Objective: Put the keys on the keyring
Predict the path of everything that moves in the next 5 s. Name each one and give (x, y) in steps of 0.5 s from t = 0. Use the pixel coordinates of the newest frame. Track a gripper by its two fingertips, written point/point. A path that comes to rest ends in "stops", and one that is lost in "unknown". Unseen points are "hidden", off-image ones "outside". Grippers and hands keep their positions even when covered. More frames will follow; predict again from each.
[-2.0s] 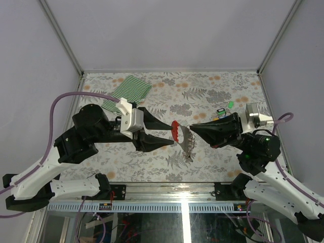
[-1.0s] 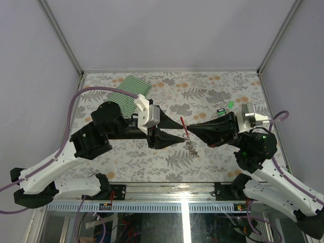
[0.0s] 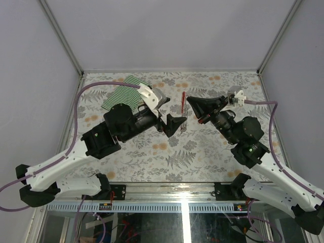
metal keyring holder with red handle: (184, 111) (185, 103) (187, 101) (187, 101) (186, 100) (187, 100) (187, 101) (187, 101) (187, 102) (188, 105) (189, 111)
robot's left gripper: (171, 100)/(186, 117) (174, 102)/(191, 115) (182, 100)/(192, 107) (182, 99)/(184, 100) (182, 99)/(183, 99) (183, 101)/(184, 102) (183, 102)/(184, 103) (183, 102)/(184, 103) (185, 102)/(186, 103) (186, 104)/(187, 104) (189, 106)/(194, 110)
robot's right gripper: (189, 97)/(189, 97) (192, 89)/(192, 89) (192, 90)/(192, 90) (192, 91)/(192, 91) (193, 91)/(193, 91) (192, 92)/(192, 92) (192, 92)/(192, 92) (192, 92)/(192, 92) (191, 92)/(191, 92) (191, 92)/(191, 92) (191, 95)/(191, 95)

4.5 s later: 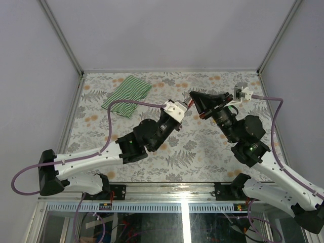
metal keyring holder with red handle: (188, 105) (189, 111) (191, 117) (193, 116) (191, 118) (186, 128) (185, 131) (184, 135) (184, 135) (186, 132) (183, 135)
robot's left gripper: (186, 104)/(187, 105) (189, 106)/(194, 110) (181, 107)/(187, 115) (168, 96)/(173, 104) (176, 108)/(178, 116) (182, 109)/(183, 116) (185, 110)/(185, 114) (188, 111)/(188, 114) (189, 113)/(189, 113) (189, 113)/(189, 113) (186, 119)/(186, 119)
robot's right gripper: (191, 92)/(191, 92) (192, 95)/(192, 95) (193, 99)/(193, 99) (191, 101)/(191, 101) (195, 106)/(195, 106) (193, 110)/(193, 110) (192, 111)/(192, 111) (191, 111)/(191, 111) (190, 112)/(190, 112) (193, 117)/(193, 110) (197, 124)/(199, 114)

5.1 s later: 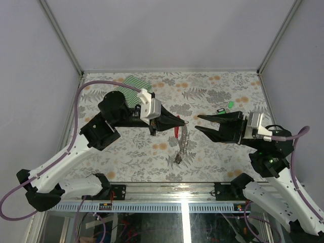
metal keyring holder with red handle: (182, 136) (178, 131) (175, 135) (173, 140) (181, 138) (182, 137) (179, 140) (179, 136) (180, 141) stops
robot's left gripper: (185, 122)/(185, 122) (178, 129)/(178, 129) (178, 133)/(178, 133) (176, 131)/(176, 131) (179, 131)/(179, 131) (180, 127)/(181, 127) (180, 129)/(180, 129) (180, 130)/(180, 130) (180, 132)/(180, 132) (180, 132)/(180, 133) (176, 130)/(176, 135)
robot's right gripper: (195, 124)/(198, 115) (197, 128)/(200, 119) (198, 132)/(200, 123) (196, 134)/(199, 125) (190, 131)/(191, 124) (188, 132)/(189, 125) (184, 133)/(185, 126) (184, 133)/(185, 126) (182, 134)/(182, 129) (181, 132)/(181, 132) (180, 133)/(180, 133)

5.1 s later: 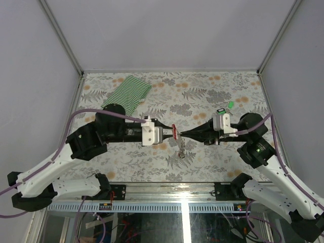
metal keyring holder with red handle: (179, 139) (175, 148) (178, 151) (177, 151) (182, 146) (189, 147) (196, 150) (195, 147) (193, 145) (194, 141) (195, 141)
robot's left gripper: (174, 130)/(174, 136) (173, 134)/(174, 139) (175, 135)/(175, 140) (173, 137)/(173, 142) (174, 121)/(177, 131) (174, 105)/(182, 111) (189, 103)/(197, 107) (201, 110)/(208, 114) (206, 110)/(212, 114) (207, 110)/(213, 114) (209, 109)/(213, 111)
robot's right gripper: (181, 134)/(181, 134) (180, 136)/(180, 136) (179, 142)/(179, 142) (178, 143)/(178, 143) (182, 141)/(182, 141) (191, 141)/(191, 141) (198, 141)/(198, 141) (196, 137)/(196, 137) (194, 133)/(194, 133) stops

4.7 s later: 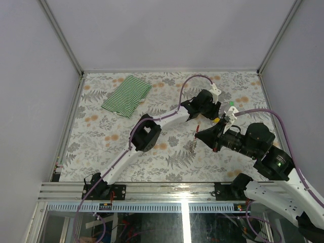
metal keyring holder with red handle: (195, 138) (194, 143) (193, 149) (196, 146) stops
key with green tag: hidden hidden (223, 113) (223, 113) (223, 113) (223, 113) (223, 113) (223, 113) (223, 113) (222, 113) (216, 114)
robot's left gripper: (208, 109)/(213, 112) (210, 109)/(213, 110) (212, 109)/(213, 110) (212, 109)/(212, 109) (211, 93)/(213, 94) (208, 103)/(214, 106) (210, 105)/(215, 106) (211, 106)/(215, 106) (212, 107)/(215, 108) (213, 107)/(215, 108) (212, 108)/(212, 108)

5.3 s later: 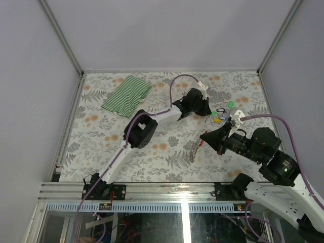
key with green tag: (211, 115) (201, 118) (185, 124) (170, 135) (165, 148) (160, 157) (160, 155) (159, 155) (159, 155) (159, 155) hidden
robot's left gripper: (207, 109)/(207, 109) (201, 110)/(201, 110) (188, 117)/(188, 117) (172, 131)/(172, 131) (165, 155)/(165, 155) (162, 150)/(162, 150) (159, 143)/(163, 145) (157, 148)/(161, 149) (158, 149)/(161, 150) (161, 150)/(161, 150) (164, 140)/(164, 140)

